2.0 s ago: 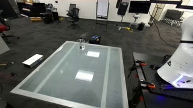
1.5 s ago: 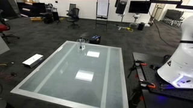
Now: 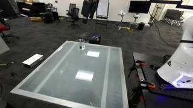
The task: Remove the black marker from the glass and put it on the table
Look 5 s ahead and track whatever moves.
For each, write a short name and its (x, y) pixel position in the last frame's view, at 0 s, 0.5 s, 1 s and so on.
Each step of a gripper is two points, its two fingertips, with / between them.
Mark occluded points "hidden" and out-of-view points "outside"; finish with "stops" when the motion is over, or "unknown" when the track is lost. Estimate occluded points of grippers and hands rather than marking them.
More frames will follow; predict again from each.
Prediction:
gripper: (90, 18)/(84, 23) (87, 18)/(79, 23) (86, 19)/(76, 23) (85, 22)/(75, 26) (86, 23)/(75, 25) (86, 30)/(75, 30) (88, 32)/(78, 32) (89, 35)/(80, 35) (89, 36)/(80, 36) (88, 37)/(78, 37) (86, 38)/(77, 38)

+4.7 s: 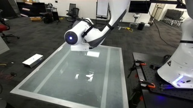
black marker: hidden hidden hidden hidden hidden hidden (79, 36) (81, 41) (84, 45) (88, 49) (90, 51)
gripper: (87, 37)/(78, 37) (86, 38)/(77, 38) (83, 38)/(79, 38) (82, 38)/(80, 38) (81, 37)/(80, 37) (81, 30)/(79, 30) (79, 25)/(77, 25) (78, 27)/(76, 27) (84, 35)/(81, 35) (87, 39)/(84, 40) (89, 42)/(87, 43)

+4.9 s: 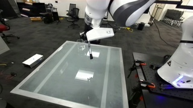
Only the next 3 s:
black marker: (90, 50) (92, 55) (91, 58) (90, 61) (90, 64) (90, 66) (90, 68)
gripper: (89, 42)/(86, 42) (91, 47)/(89, 47) (90, 49)/(88, 50) (90, 54)/(88, 54) (91, 57)/(89, 58) (92, 56)/(84, 57) (89, 51)/(77, 52)

